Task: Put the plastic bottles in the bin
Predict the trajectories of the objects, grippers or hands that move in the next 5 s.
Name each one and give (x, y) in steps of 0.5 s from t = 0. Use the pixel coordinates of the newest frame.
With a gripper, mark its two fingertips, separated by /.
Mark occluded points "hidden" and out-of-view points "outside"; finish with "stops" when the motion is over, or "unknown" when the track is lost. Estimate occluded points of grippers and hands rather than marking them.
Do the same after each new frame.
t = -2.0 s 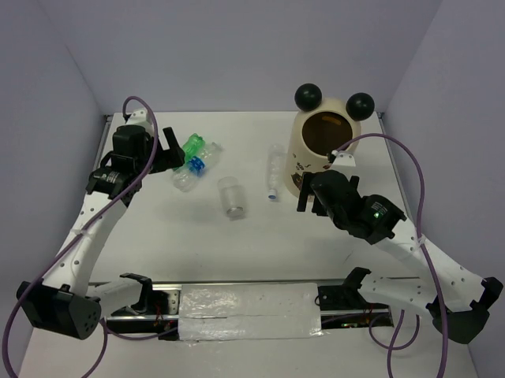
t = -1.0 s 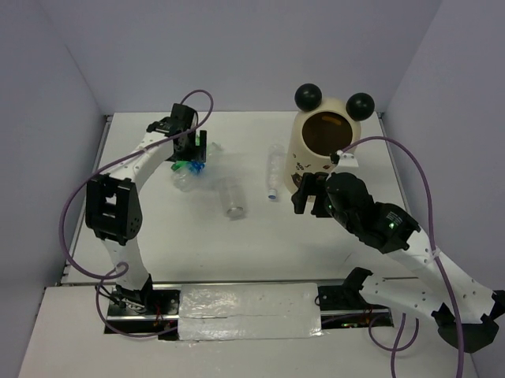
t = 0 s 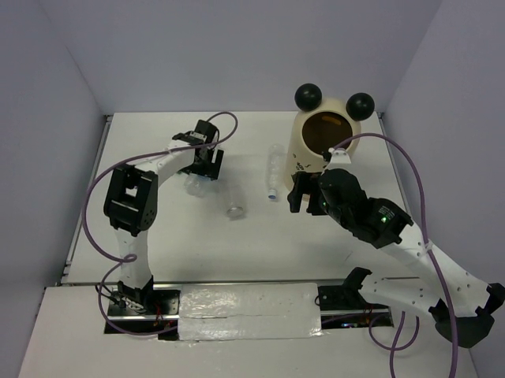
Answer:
clear bottle with blue label: (204, 169) (207, 167) (209, 126) (231, 135) (235, 139) (233, 143) (236, 144) (253, 141) (295, 136) (331, 133) (324, 138)
robot's left gripper: (190, 174)/(213, 179) (195, 180)/(213, 184) (202, 141)/(221, 144) (231, 156)/(242, 161) (233, 154)/(241, 160) (231, 161)/(239, 167) (229, 163)/(238, 169) (219, 151)/(235, 160) (199, 152)/(218, 151) stops
robot's right gripper: (288, 195)/(317, 195) (288, 195)/(318, 195) (283, 172)/(314, 171) (254, 131)/(284, 127) (227, 125)/(256, 124) (228, 121)/(248, 122) (220, 126)/(241, 127) (253, 116)/(275, 117) (361, 101)/(387, 112) (344, 107)/(367, 118) (322, 107)/(355, 119)

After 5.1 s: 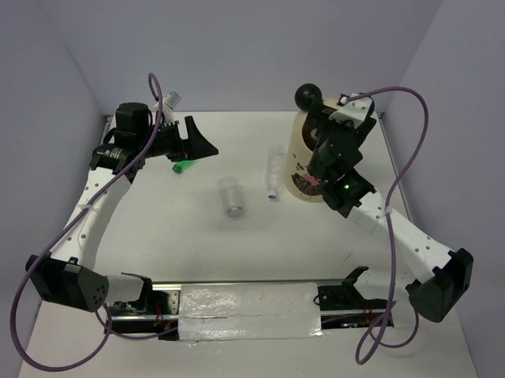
clear jar with silver lid: (232, 198) (232, 198) (233, 197) (234, 197) (235, 197) (235, 194) (243, 183) (256, 183) (259, 185) (260, 183) (277, 167)
robot's left gripper: (201, 153)/(219, 151) (203, 171)/(225, 164) (211, 181)/(234, 175) (221, 195)/(245, 189) (225, 207)/(248, 199) (227, 203)/(246, 197) (238, 189)/(255, 188) (249, 190)/(260, 191) (250, 191)/(260, 193) (249, 189)/(259, 191) (242, 189)/(256, 192)
robot's right gripper: (324, 102)/(357, 115) (340, 97)/(376, 108) (290, 169)/(321, 170) (291, 170)/(322, 172) (294, 170)/(325, 172) (294, 170)/(325, 172) (280, 167)/(310, 167) (257, 162)/(284, 164) (256, 165)/(281, 173) (252, 165)/(272, 173) (271, 147)/(293, 154)

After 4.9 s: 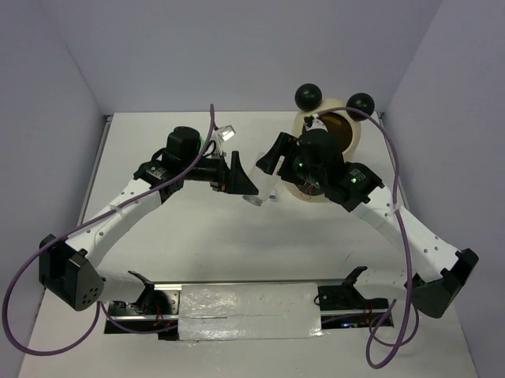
clear jar with silver lid: (262, 179) (320, 133) hidden hidden hidden hidden hidden hidden hidden hidden hidden
clear unlabelled bottle: (275, 172) (275, 172) (275, 172) (275, 172) (275, 172) (275, 172) (272, 172) (269, 173) (258, 176) (252, 171) (252, 178)
robot's left gripper: (246, 189)/(259, 192) (217, 175)/(233, 176) (217, 178)/(234, 178) (218, 178)/(235, 178) (243, 183)/(265, 180) (255, 172)/(276, 167) (262, 176)/(283, 171) (263, 182)/(282, 179) (250, 185)/(268, 184) (247, 187)/(258, 190) (249, 192)/(257, 196)
robot's right gripper: (258, 162)/(278, 169) (321, 108)/(348, 117) (325, 111)/(352, 118) (317, 108)/(351, 118) (345, 133)/(377, 146) (340, 146)/(372, 157) (337, 149)/(369, 160) (334, 150)/(366, 161) (328, 151)/(359, 160) (285, 155)/(313, 159) (257, 156)/(282, 161)

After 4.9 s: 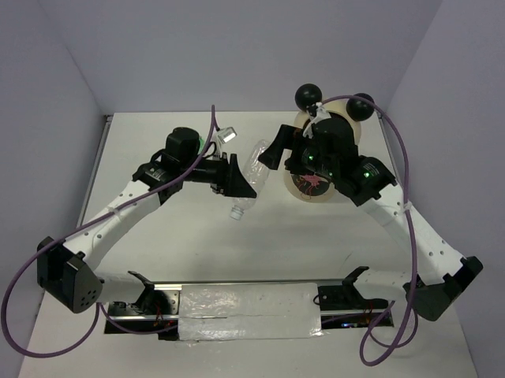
clear unlabelled bottle: (252, 177) (252, 180) (263, 174) (338, 134) (329, 135) hidden (331, 146) stops
green bottle: (189, 153) (189, 153) (189, 153) (189, 153) (189, 153) (189, 153) (189, 153) (189, 153) (189, 153) (188, 152) (199, 148)
robot's left gripper: (249, 192)/(257, 195) (249, 195)/(256, 198) (247, 194)/(257, 199) (226, 174)/(240, 177) (226, 174)/(240, 176) (225, 176)/(239, 177) (197, 157)/(220, 151) (169, 151)/(194, 150) (173, 160)/(196, 162) (175, 163)/(196, 164) (178, 166)/(194, 166)
robot's right gripper: (259, 156)/(284, 161) (243, 160)/(264, 164) (256, 149)/(275, 152) (350, 97)/(377, 105) (327, 101)/(354, 104) (319, 109)/(354, 112) (346, 83)/(386, 92) (345, 107)/(382, 116) (334, 110)/(370, 117) (329, 110)/(365, 117) (327, 111)/(363, 118)

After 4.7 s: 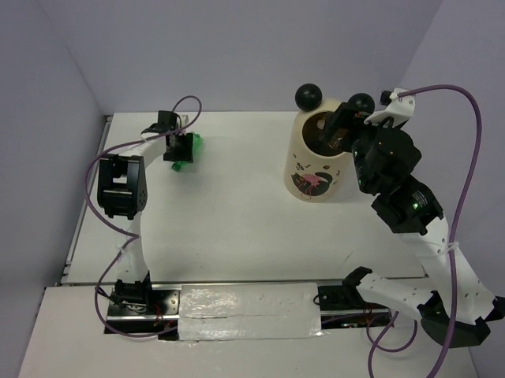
green bottle: (187, 151) (207, 146) (228, 140) (238, 141) (239, 143) (242, 147) (242, 150) (245, 150) (270, 145) (323, 131) (336, 122)
robot's left gripper: (179, 161)/(194, 161) (179, 164)/(195, 163) (220, 151)/(231, 153) (234, 157)/(243, 159) (236, 158)/(244, 160) (236, 164)/(245, 166) (236, 165)/(245, 167) (236, 165)/(245, 167) (231, 161)/(245, 164) (216, 148)/(235, 152) (213, 153)/(232, 156)
robot's right gripper: (328, 110)/(363, 117) (325, 108)/(361, 114) (277, 111)/(310, 112) (248, 139)/(274, 139) (237, 132)/(263, 136) (232, 123)/(256, 130) (232, 129)/(257, 136) (237, 132)/(254, 137) (260, 125)/(280, 130) (341, 101)/(367, 109) (336, 97)/(360, 104)

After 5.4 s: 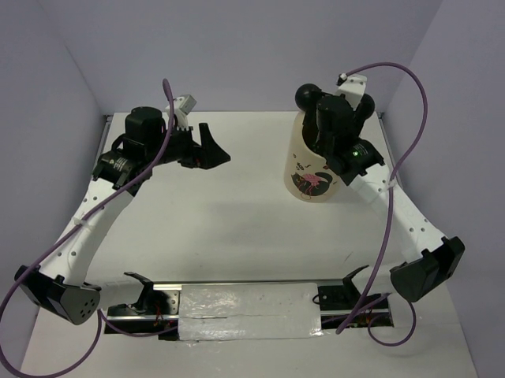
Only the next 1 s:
robot's left gripper: (211, 154)/(231, 158) (206, 154)/(228, 156) (156, 141)/(186, 137)
robot's right gripper: (318, 107)/(350, 116) (333, 95)/(367, 107) (329, 153)/(360, 160)

